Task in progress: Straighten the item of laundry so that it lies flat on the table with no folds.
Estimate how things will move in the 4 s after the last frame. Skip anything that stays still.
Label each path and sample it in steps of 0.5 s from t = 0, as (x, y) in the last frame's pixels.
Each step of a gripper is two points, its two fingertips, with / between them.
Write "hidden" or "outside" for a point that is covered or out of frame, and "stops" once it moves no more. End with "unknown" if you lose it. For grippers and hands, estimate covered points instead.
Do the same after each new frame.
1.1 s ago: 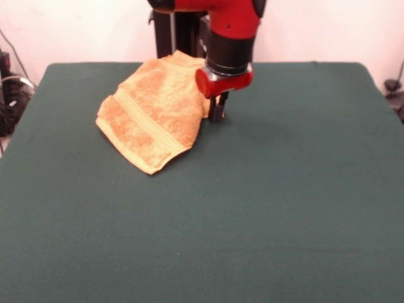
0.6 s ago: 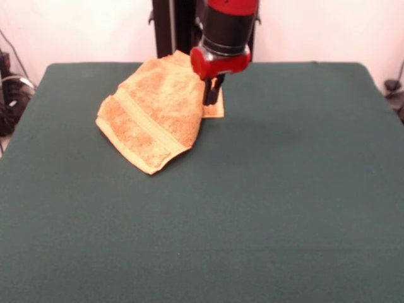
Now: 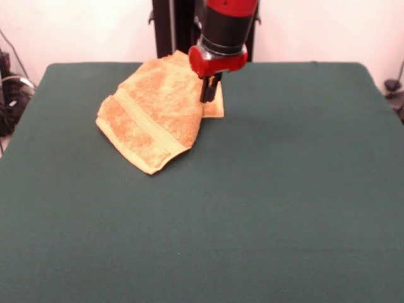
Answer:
orange towel: (161, 109) (161, 109) (161, 109) (161, 109) (161, 109) (161, 109) (167, 113) (187, 124) (199, 131)
gripper: (209, 101)/(209, 101) (215, 103)/(215, 103) (214, 103)/(214, 103) (214, 104)/(214, 104) (214, 105)/(214, 105) (215, 105)/(215, 105) (222, 108)/(222, 108) (272, 134)/(272, 134) (306, 153)/(306, 153)

